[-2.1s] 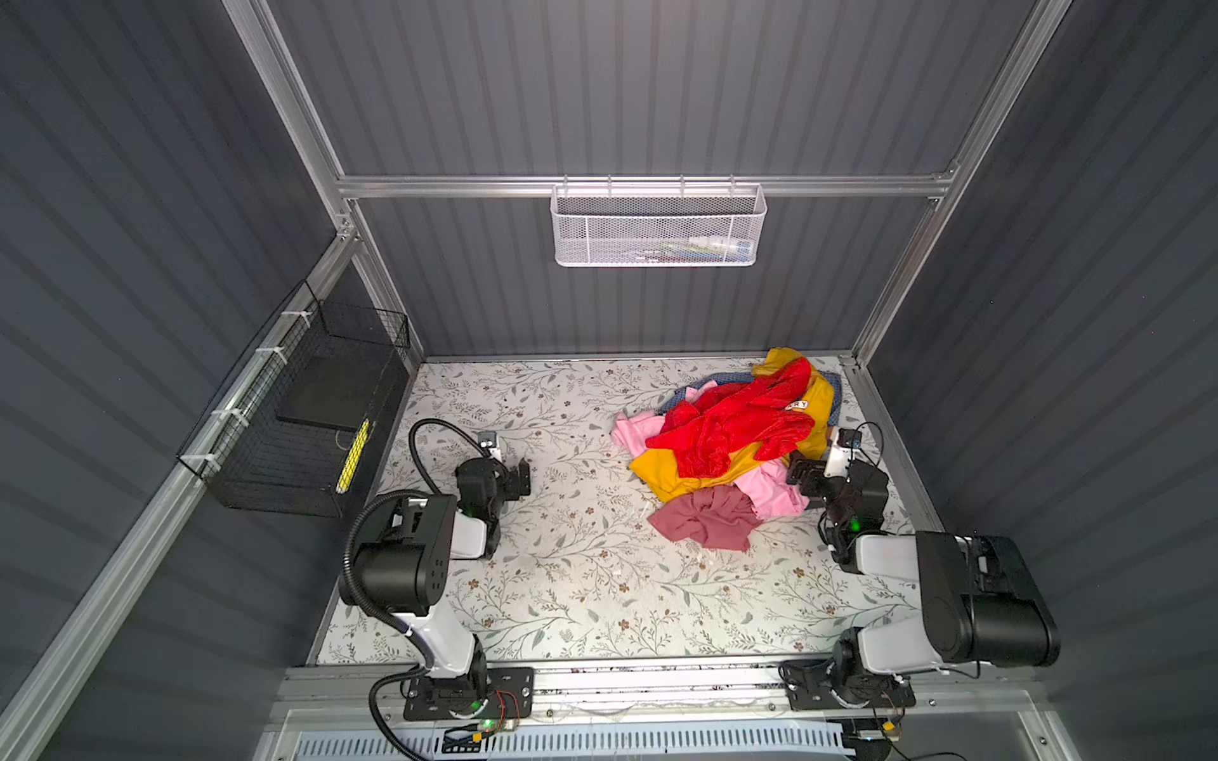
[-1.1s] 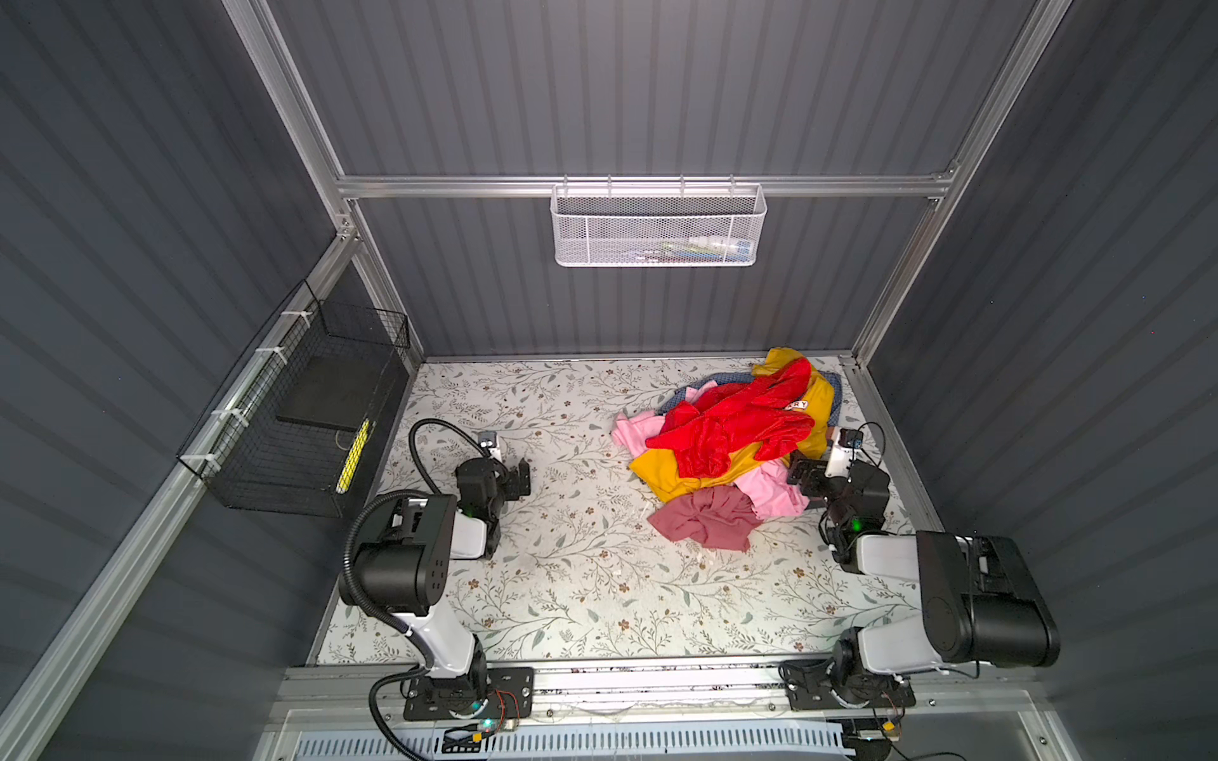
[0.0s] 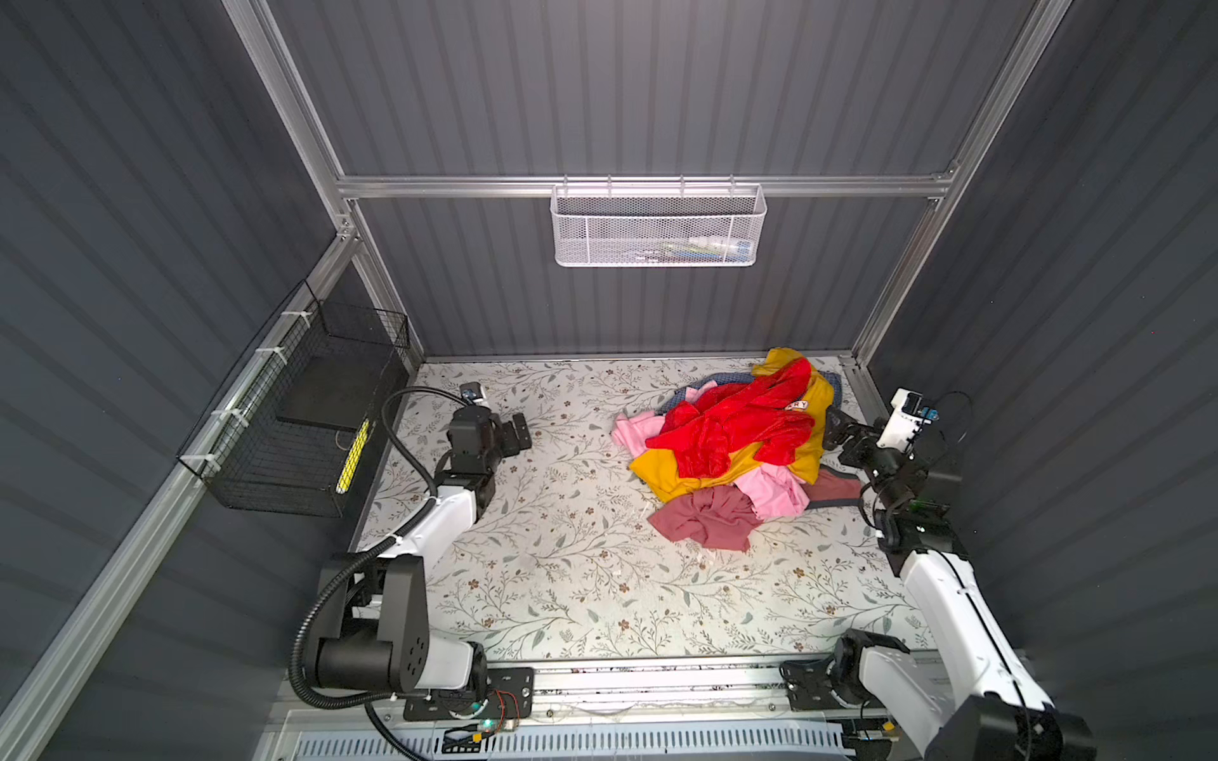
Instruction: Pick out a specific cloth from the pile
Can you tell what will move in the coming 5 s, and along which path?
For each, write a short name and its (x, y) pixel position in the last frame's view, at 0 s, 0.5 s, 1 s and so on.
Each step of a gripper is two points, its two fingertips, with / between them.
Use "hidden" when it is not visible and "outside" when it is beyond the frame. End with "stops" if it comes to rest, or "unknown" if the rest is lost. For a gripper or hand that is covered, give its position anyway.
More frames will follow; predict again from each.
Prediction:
light pink cloth: (712, 455) (712, 455) (712, 455) (712, 455) (712, 455) (712, 455) (711, 450) (715, 435) (735, 421) (754, 414) (768, 411)
red cloth: (737, 419) (737, 419) (737, 419) (737, 419) (737, 419) (737, 419) (741, 418) (758, 418) (784, 420) stops
yellow cloth: (742, 434) (742, 434) (742, 434) (742, 434) (742, 434) (742, 434) (745, 431) (758, 426) (777, 426) (791, 424) (799, 422)
robot's left gripper: (476, 426)/(521, 417) (547, 456)/(589, 453) (545, 466)/(587, 459) (519, 483)/(564, 474) (508, 487)/(554, 479) (504, 486)/(551, 478) (504, 487)/(551, 479) (508, 492)/(554, 487) (520, 481)/(565, 477) (542, 465)/(585, 465) (550, 459)/(592, 459)
robot's right gripper: (829, 409)/(872, 418) (751, 439)/(790, 433) (683, 449)/(710, 426) (635, 451)/(653, 426) (618, 448)/(637, 423) (625, 449)/(629, 443) (638, 426)/(638, 425) (682, 387)/(683, 387) (747, 368)/(747, 368) (779, 363)/(780, 363) (819, 361)/(820, 361)

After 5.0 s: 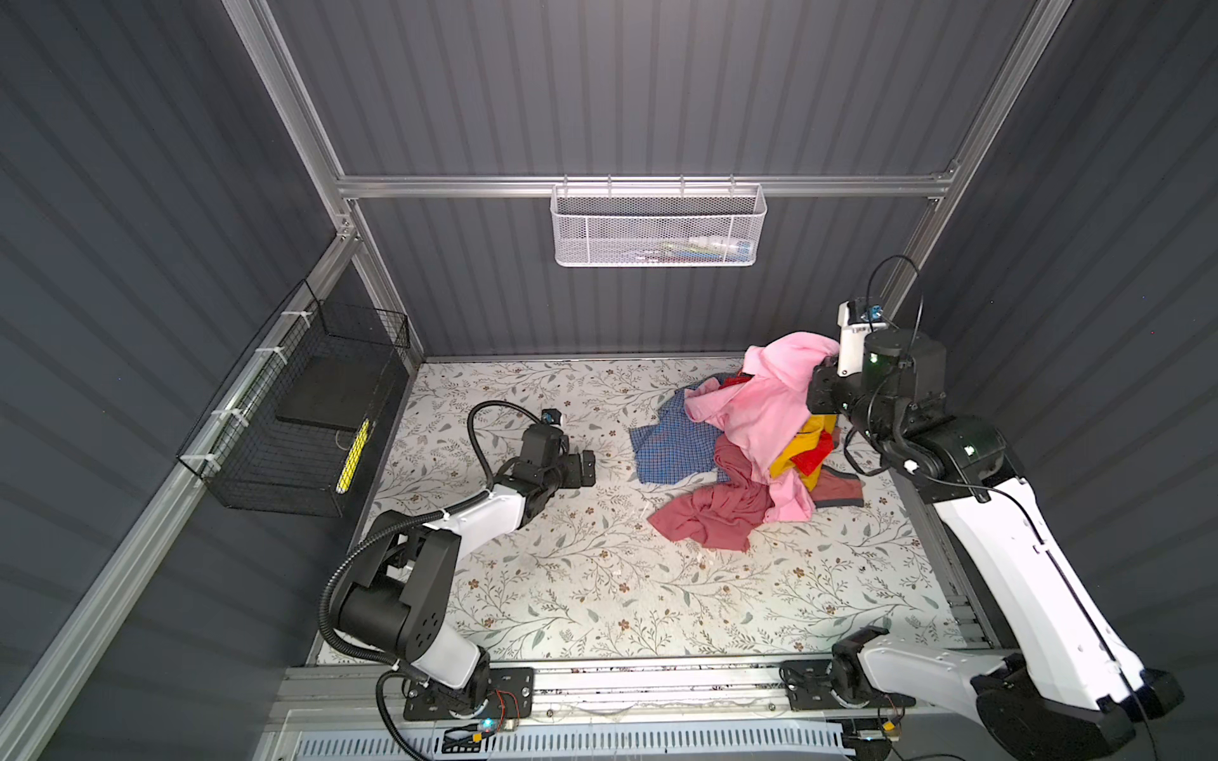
light pink cloth: (769, 411) (771, 417) (767, 432) (769, 440) (773, 441) (780, 444) (780, 440) (780, 441) (780, 441) (776, 434) (761, 415)
robot's left gripper: (550, 459)/(592, 459) (550, 460)/(592, 460) (567, 458)/(607, 462) (684, 424)/(710, 443) (709, 425)/(733, 449) (737, 437)/(741, 441) (766, 391)/(767, 392) (759, 397)/(760, 398) (758, 399)/(762, 401) (753, 392)/(755, 393) (719, 373)/(721, 374)
robot's right gripper: (822, 361)/(823, 360) (821, 380)/(822, 380) (844, 397)/(845, 397) (844, 420)/(844, 420) (840, 420)/(841, 420) (840, 424)/(845, 425) (806, 436)/(851, 442) (785, 460)/(831, 469) (767, 456)/(806, 468) (776, 470)/(794, 478) (776, 463)/(807, 478)

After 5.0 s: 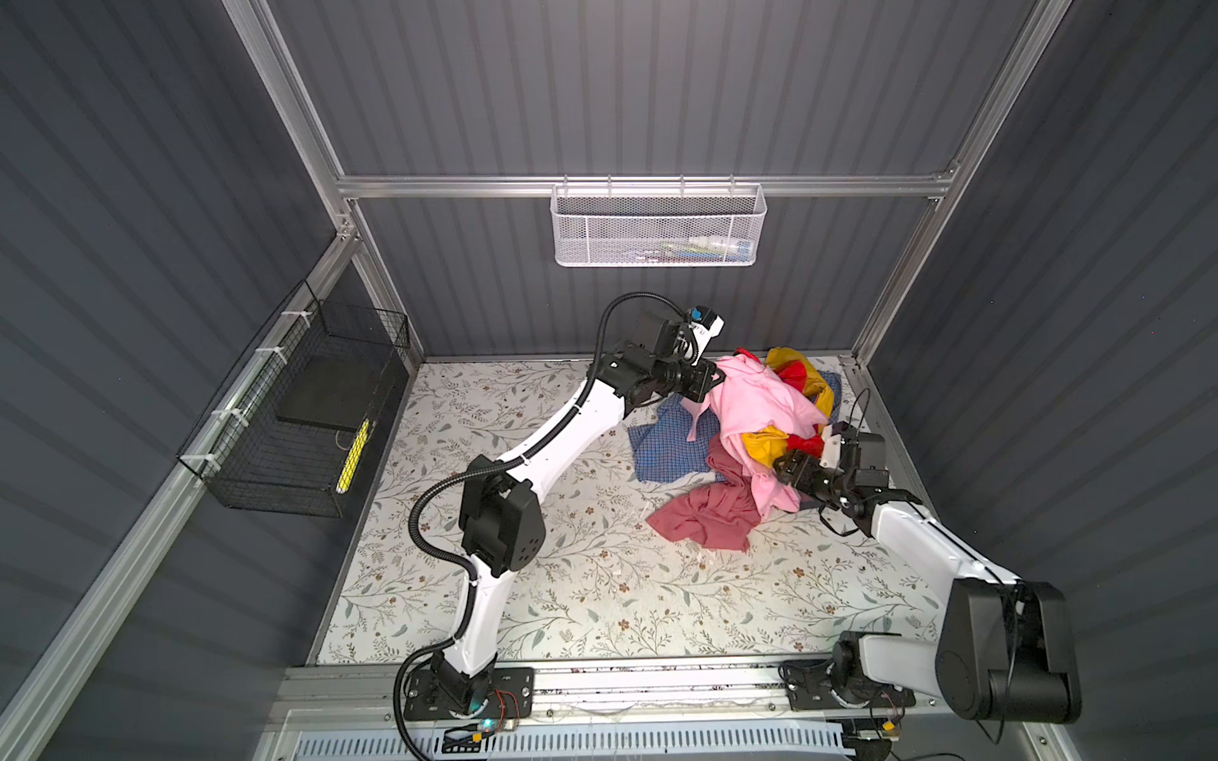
light pink cloth: (761, 415) (733, 437) (704, 459) (704, 459) (703, 459) (700, 459) (696, 460) (695, 464) (695, 464) (695, 464) (685, 451)
red cloth: (788, 403) (773, 408) (756, 411) (754, 411) (754, 411) (753, 411) (748, 411) (742, 413) stops
yellow cloth: (788, 409) (777, 420) (763, 432) (763, 432) (763, 431) (761, 430) (758, 431) stops
robot's left gripper: (719, 373)/(721, 374) (732, 367)/(739, 370) (692, 408)/(713, 419) (683, 431)/(705, 446) (683, 451)/(693, 456) (689, 425)/(689, 425) (687, 413)/(692, 415) (670, 427)/(671, 427) (650, 426)/(670, 435) (674, 447)/(677, 448) (641, 409)/(641, 409)
robot's right gripper: (776, 463)/(807, 478) (775, 453)/(805, 461) (767, 459)/(795, 466) (757, 460)/(786, 467) (754, 459)/(784, 465) (748, 461)/(781, 468) (741, 456)/(758, 460) (748, 458)/(751, 460) (755, 455)/(758, 456) stops

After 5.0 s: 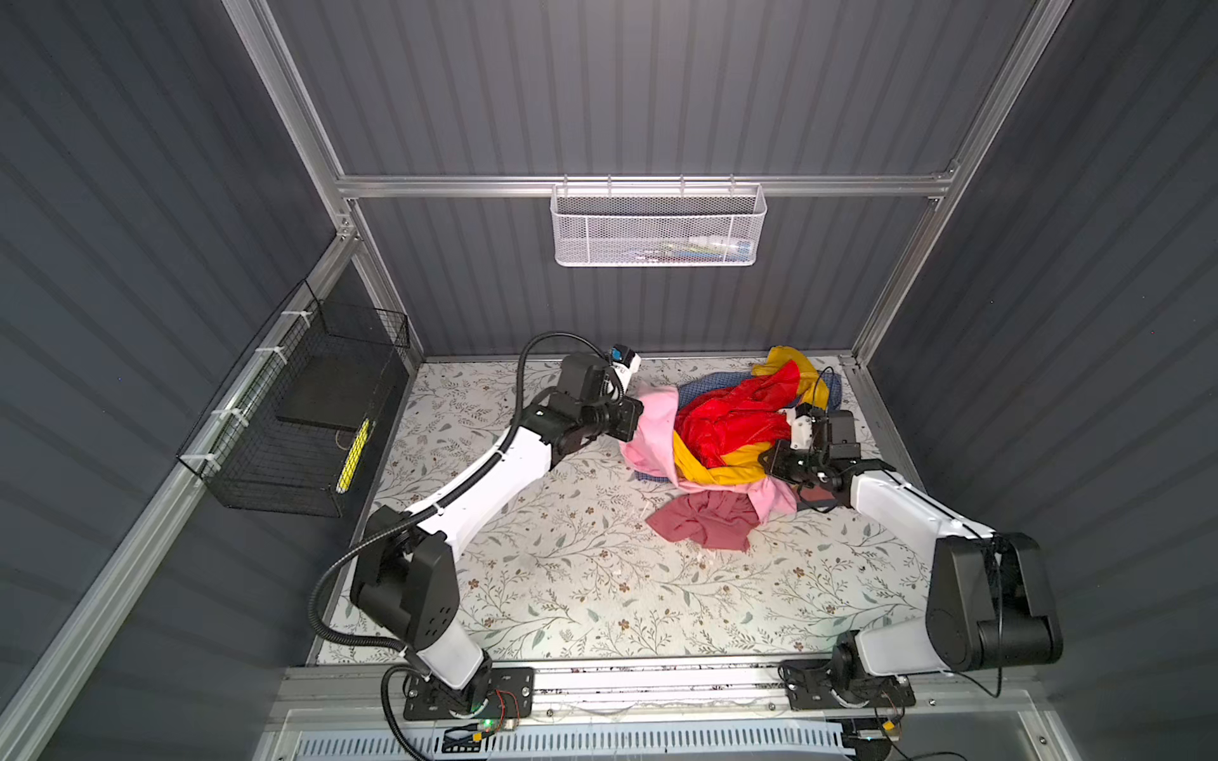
light pink cloth: (685, 451) (670, 436) (620, 407) (472, 419) (476, 439) (484, 458) (489, 457) (489, 457) (491, 458) (500, 449) (510, 424)
yellow cloth: (750, 428) (742, 422) (742, 430) (738, 455) stops
robot's left gripper: (641, 409)/(641, 409) (570, 354)/(571, 354) (505, 261)/(505, 262) (454, 197)/(454, 197) (479, 297)/(479, 297) (461, 395)/(461, 395) (447, 469)/(451, 468) (424, 466)/(467, 457) (456, 451)/(501, 448) (502, 443)/(524, 443) (517, 416)/(541, 420)
robot's right gripper: (760, 458)/(764, 459) (767, 455)/(772, 457) (772, 454)/(778, 457) (772, 455)/(781, 460) (771, 453)/(784, 459) (772, 451)/(785, 456) (770, 457)/(784, 462) (772, 459)/(789, 465) (771, 455)/(791, 460) (775, 458)/(796, 463) (778, 461)/(803, 466)

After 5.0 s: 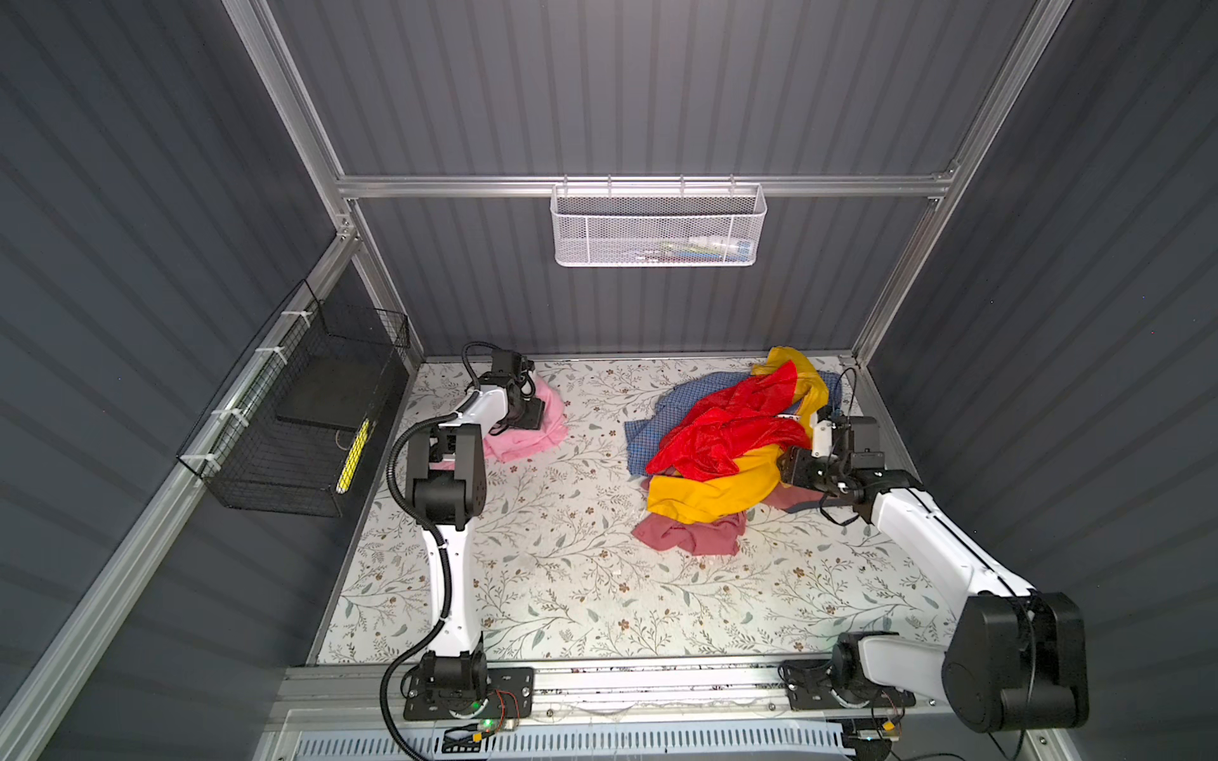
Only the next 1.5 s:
robot's left gripper: (517, 416)/(541, 420) (501, 422)/(541, 425) (464, 450)/(511, 447) (461, 480)/(505, 473)
robot's right gripper: (778, 461)/(803, 466) (778, 455)/(822, 458) (781, 468)/(826, 468) (785, 452)/(829, 453)

